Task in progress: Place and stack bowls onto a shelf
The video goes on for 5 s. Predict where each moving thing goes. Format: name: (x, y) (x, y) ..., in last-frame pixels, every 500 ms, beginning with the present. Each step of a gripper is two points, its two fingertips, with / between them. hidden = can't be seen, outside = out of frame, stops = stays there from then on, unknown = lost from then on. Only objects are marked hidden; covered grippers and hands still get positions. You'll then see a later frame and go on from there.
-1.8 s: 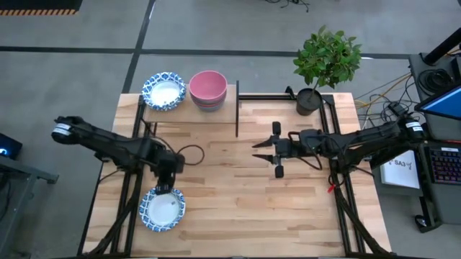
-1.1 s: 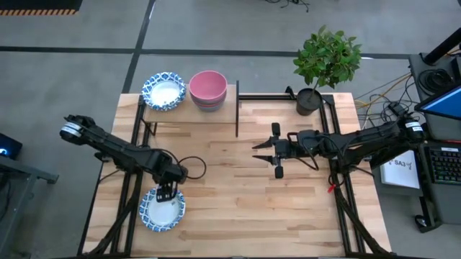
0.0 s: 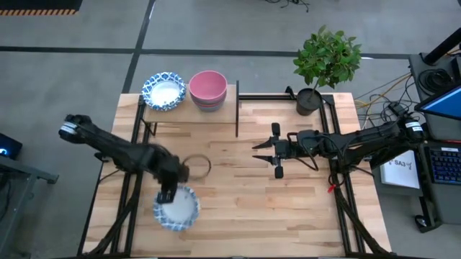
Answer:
blue patterned white bowl: (176, 207) (164, 97) (158, 81) (161, 81) (164, 81) (165, 83) (165, 86) stops
robot's left gripper: (176, 190)/(176, 190) (145, 96)/(145, 96) (138, 79)/(138, 79) (148, 77)/(148, 77) (148, 72)/(148, 72) (145, 71)/(149, 73) (155, 81)/(160, 84) (178, 127)/(179, 131) (181, 167)/(179, 171) (172, 164)/(172, 164) (174, 154)/(174, 154)
robot's right gripper: (252, 155)/(252, 149) (252, 154)/(251, 147) (251, 152)/(251, 146) (252, 152)/(251, 145) (251, 152)/(251, 145) (251, 152)/(251, 145) (251, 152)/(251, 145) (253, 152)/(252, 146) (258, 145)/(258, 138) (269, 144)/(269, 138) (282, 139)/(283, 134)

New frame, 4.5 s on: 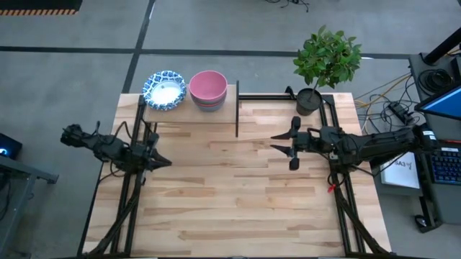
robot's left gripper: (172, 164)/(172, 164) (174, 154)/(174, 154) (178, 156)/(178, 156) (180, 158)/(180, 158) stops
robot's right gripper: (269, 144)/(269, 138) (282, 139)/(283, 134) (291, 138)/(291, 134) (291, 142)/(292, 140) (295, 125)/(295, 124) (297, 122)/(297, 121) stops

